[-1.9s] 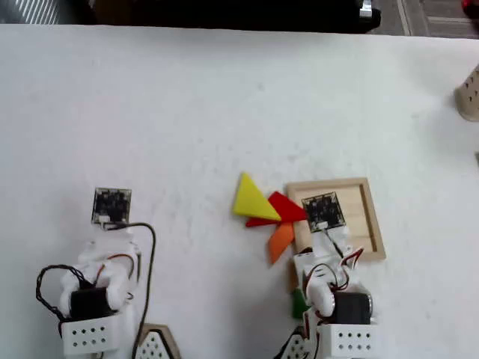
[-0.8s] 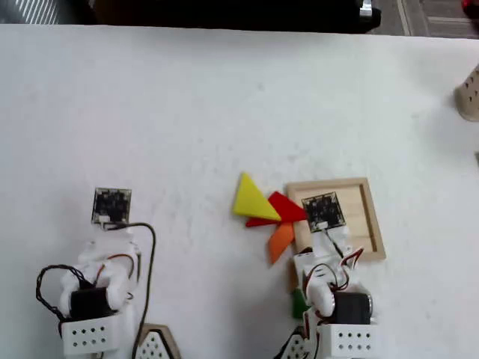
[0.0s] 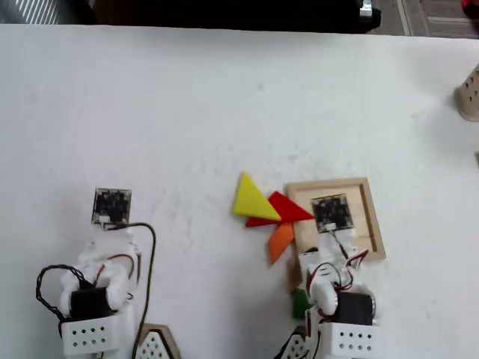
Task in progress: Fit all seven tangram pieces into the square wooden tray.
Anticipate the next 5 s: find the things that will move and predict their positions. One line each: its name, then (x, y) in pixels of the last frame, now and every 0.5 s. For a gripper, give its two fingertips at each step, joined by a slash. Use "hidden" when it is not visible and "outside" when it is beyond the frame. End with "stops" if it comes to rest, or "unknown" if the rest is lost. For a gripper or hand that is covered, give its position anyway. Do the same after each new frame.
square wooden tray: (335, 221) (335, 221) (335, 221) (335, 221) (335, 221) (335, 221) (336, 220) (337, 220) (338, 219) (349, 211) (353, 206)
left gripper: (117, 242)/(126, 243) (137, 215)/(147, 217) (192, 176)/(207, 179) (170, 166)/(186, 169) (153, 168)/(169, 166) (150, 168)/(165, 166) (145, 168)/(160, 166) (140, 168)/(155, 166) (135, 168)/(150, 165) (122, 170)/(137, 167) (115, 171)/(130, 168)
right gripper: (319, 248)/(328, 246) (332, 241)/(341, 241) (330, 243)/(339, 242) (330, 243)/(339, 242) (318, 230)/(329, 228) (303, 236)/(318, 231) (300, 237)/(315, 231) (297, 238)/(312, 232) (294, 239)/(308, 232) (313, 222)/(327, 217) (317, 213)/(331, 208)

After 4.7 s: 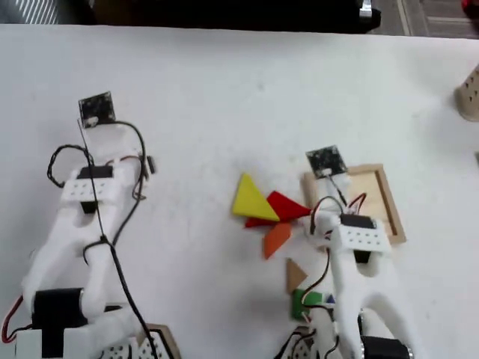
square wooden tray: (353, 208) (354, 205) (354, 203) (354, 200) (356, 200) (356, 199) (350, 196) (343, 192) (336, 189) (333, 186) (330, 184)
large yellow triangle: (251, 202) (253, 200) (254, 198) (256, 195) (261, 188) (261, 188) (259, 184) (256, 181) (254, 177) stops
orange parallelogram: (276, 239) (276, 239) (276, 239) (276, 239) (277, 239) (277, 239) (277, 239) (277, 240) (277, 240) (270, 238) (264, 236)
left gripper: (117, 171)/(132, 168) (113, 171)/(128, 168) (109, 171)/(124, 168) (106, 171)/(121, 167) (106, 170)/(121, 166) (106, 170)/(121, 166) (100, 170)/(115, 166) (95, 171)/(110, 166) stops
right gripper: (321, 215)/(335, 211) (314, 211)/(329, 205) (308, 206)/(324, 200) (304, 202)/(321, 195) (311, 200)/(327, 194) (314, 200)/(327, 193) (308, 199)/(320, 193) (302, 199)/(314, 193) (296, 199)/(307, 193) (296, 194)/(306, 188) (295, 188)/(305, 184)

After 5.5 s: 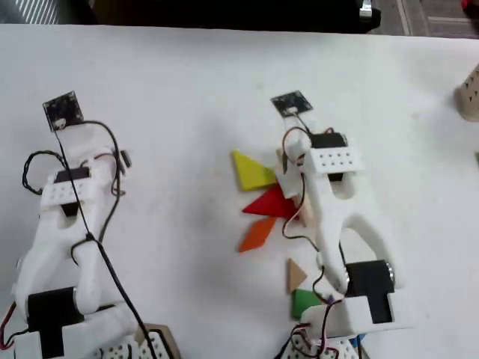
square wooden tray: (327, 181) (269, 190) (223, 197) (225, 197) (226, 197) (222, 193) (210, 183) (197, 173) (192, 169) stops
left gripper: (92, 171)/(107, 166) (92, 170)/(107, 166) (100, 171)/(114, 167) (138, 179)/(150, 178) (177, 187)/(186, 189) (192, 189)/(201, 192) (173, 181)/(182, 184) (154, 174)/(164, 175) (142, 171)/(153, 171) (136, 170)/(148, 171) (135, 170)/(147, 171)
right gripper: (295, 183)/(305, 179) (245, 195)/(253, 189) (216, 208)/(223, 200) (273, 223)/(282, 219) (330, 238)/(340, 237) (364, 247)/(376, 248) (363, 246)/(375, 246) (362, 246)/(374, 245) (338, 248)/(349, 244) (301, 247)/(312, 239) (321, 234)/(333, 231)

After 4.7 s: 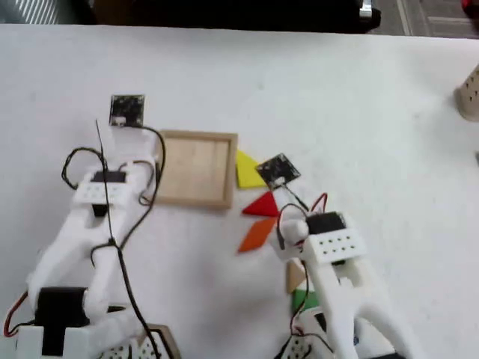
left gripper: (135, 170)/(147, 171) (135, 170)/(147, 171) (139, 170)/(152, 171) (143, 170)/(157, 172) (162, 189)/(174, 193) (203, 236)/(211, 244) (250, 280)/(259, 290) (308, 312)/(314, 321) (313, 316)/(317, 326) (299, 288)/(305, 297) (292, 271)/(298, 280)
right gripper: (293, 239)/(303, 231) (341, 231)/(352, 230) (345, 242)/(357, 242) (349, 253)/(361, 254) (352, 260)/(364, 261) outside outside outside outside outside outside

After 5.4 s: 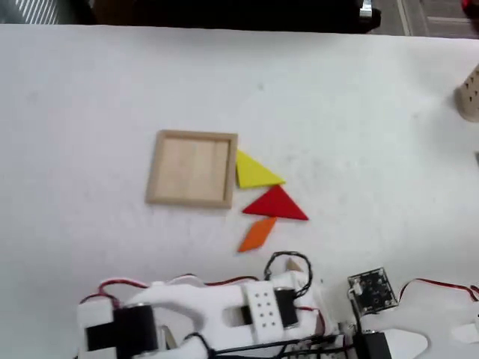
small tan triangle: (295, 275) (295, 275) hidden hidden hidden hidden (294, 276) (294, 276) (294, 276) hidden (283, 266)
green square: hidden (306, 305) (306, 307) (306, 307) (306, 308) (305, 307) (304, 305) hidden hidden (299, 304) (290, 298)
dark blue triangle: hidden (332, 319) (332, 321) (332, 321) (332, 321) (333, 320) (333, 319) hidden hidden (311, 313) (311, 310)
left gripper: (314, 318)/(318, 328) (286, 264)/(292, 273) (293, 262)/(299, 270) (297, 275)/(303, 283) (301, 288)/(307, 296) (288, 273)/(294, 281) (286, 268)/(292, 276) (319, 310)/(324, 320) (323, 309)/(328, 319) (305, 292)/(311, 301) (245, 228)/(253, 235)

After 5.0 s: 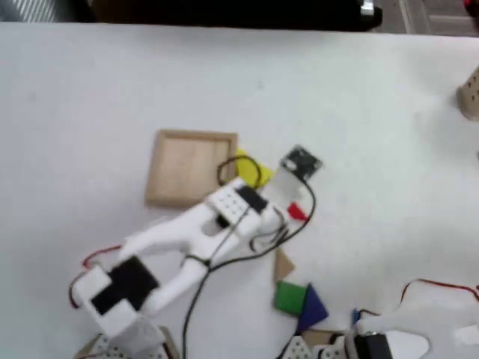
orange parallelogram: hidden (242, 227) (242, 227) (239, 227) (232, 228) (225, 228) (225, 228) (225, 228) (225, 228) hidden (225, 228)
small tan triangle: (283, 266) hidden (283, 266) hidden hidden (260, 229) (260, 229) (260, 229) hidden (260, 229) (260, 229)
green square: (290, 298) (290, 298) hidden hidden hidden hidden hidden hidden (274, 292) stops
dark blue triangle: (311, 310) (311, 310) hidden (306, 274) (301, 247) (297, 226) (297, 226) (297, 226) hidden (297, 226) (297, 226)
left gripper: (245, 228)/(253, 235) (281, 294)/(286, 303) (290, 306)/(295, 316) (286, 296)/(292, 305) (301, 309)/(306, 318) (314, 318)/(319, 328) (320, 313)/(324, 323) (323, 293)/(328, 302) (287, 237)/(294, 244) (250, 187)/(258, 192) (233, 173)/(242, 177)

